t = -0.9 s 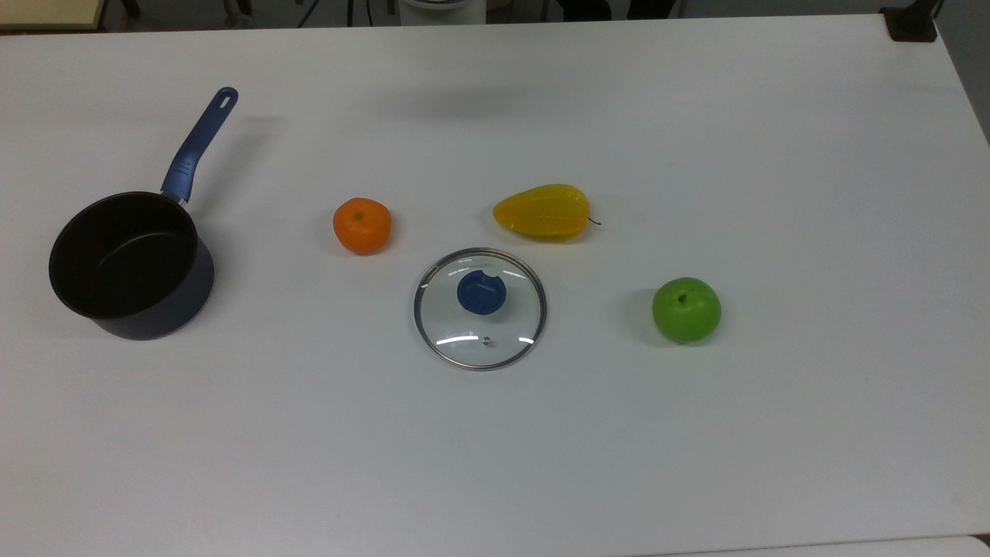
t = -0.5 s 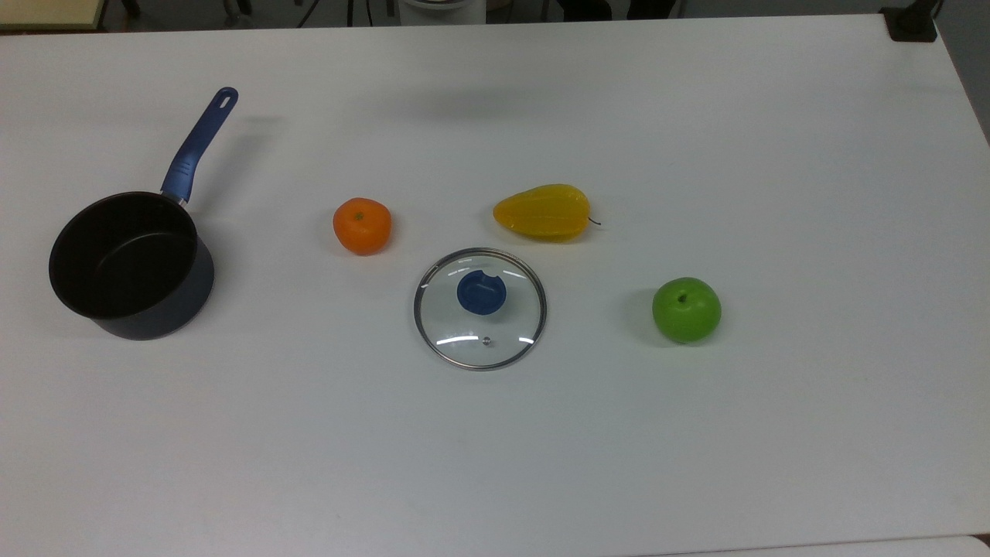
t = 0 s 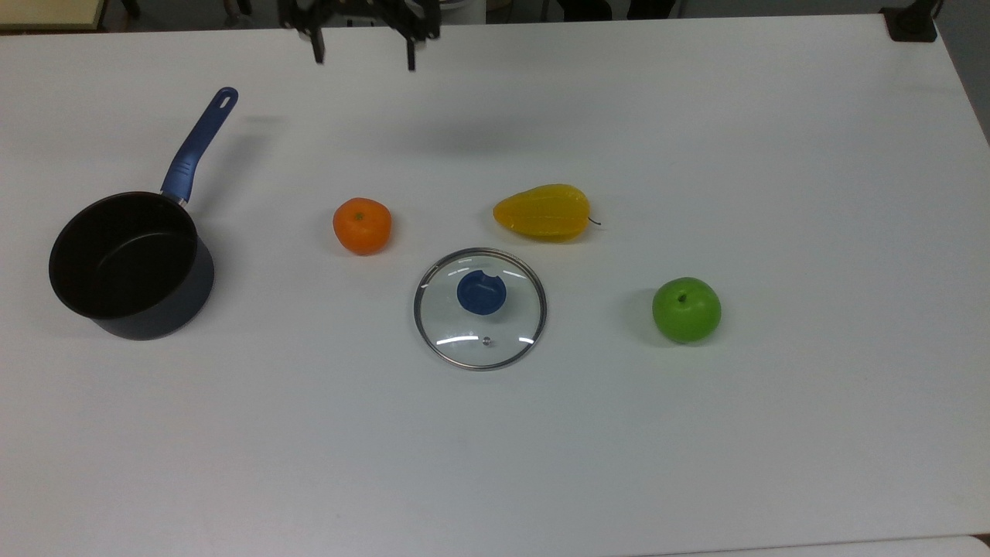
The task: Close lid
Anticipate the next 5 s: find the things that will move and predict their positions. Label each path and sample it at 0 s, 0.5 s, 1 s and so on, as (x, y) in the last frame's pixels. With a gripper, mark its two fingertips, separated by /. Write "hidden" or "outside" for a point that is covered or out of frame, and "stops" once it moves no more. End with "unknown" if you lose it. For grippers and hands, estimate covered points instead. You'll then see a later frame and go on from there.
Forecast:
glass lid with blue knob: (480, 308) (480, 308) (480, 308) (480, 308) (480, 308) (480, 308) (483, 308) (487, 308) (444, 286) (300, 262) (163, 235)
black two-finger gripper: (320, 62)/(411, 70) (394, 156)/(478, 164) (428, 228)/(505, 235) (436, 264)/(511, 270) (444, 284)/(518, 292) (447, 293)/(518, 301) (454, 297)/(514, 303) (459, 299)/(515, 305) (415, 271)/(471, 283) (265, 242)/(323, 259) (122, 209)/(177, 230)

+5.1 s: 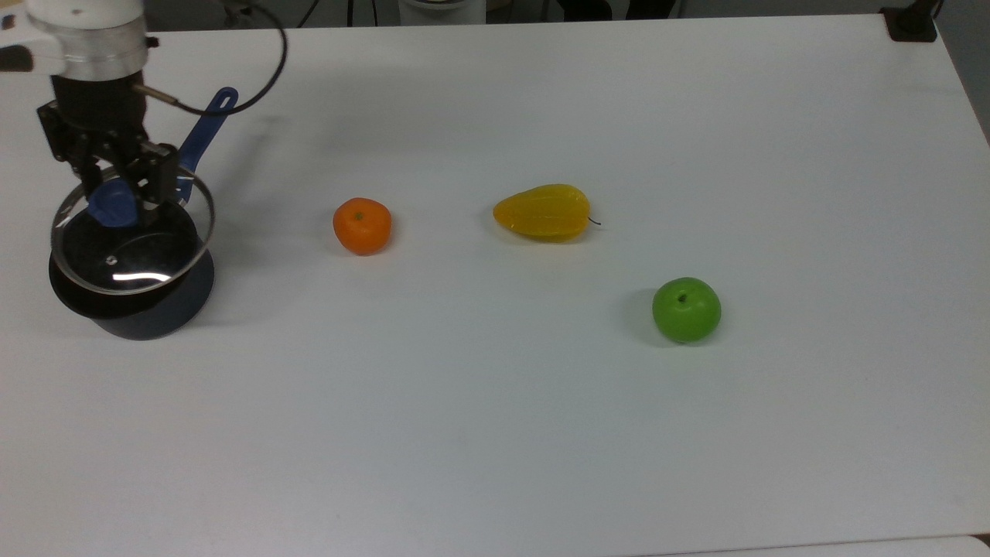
glass lid with blue knob: (133, 229) (105, 232) (118, 251) stops
black two-finger gripper: (91, 201)/(145, 223) (60, 204)/(105, 227) (77, 223)/(121, 247) (81, 228)/(128, 251) (83, 230)/(130, 253) (82, 229)/(128, 252) (81, 228)/(127, 251) (73, 224)/(137, 251) (93, 198)/(175, 223) (209, 141)/(303, 158) (329, 79)/(424, 90)

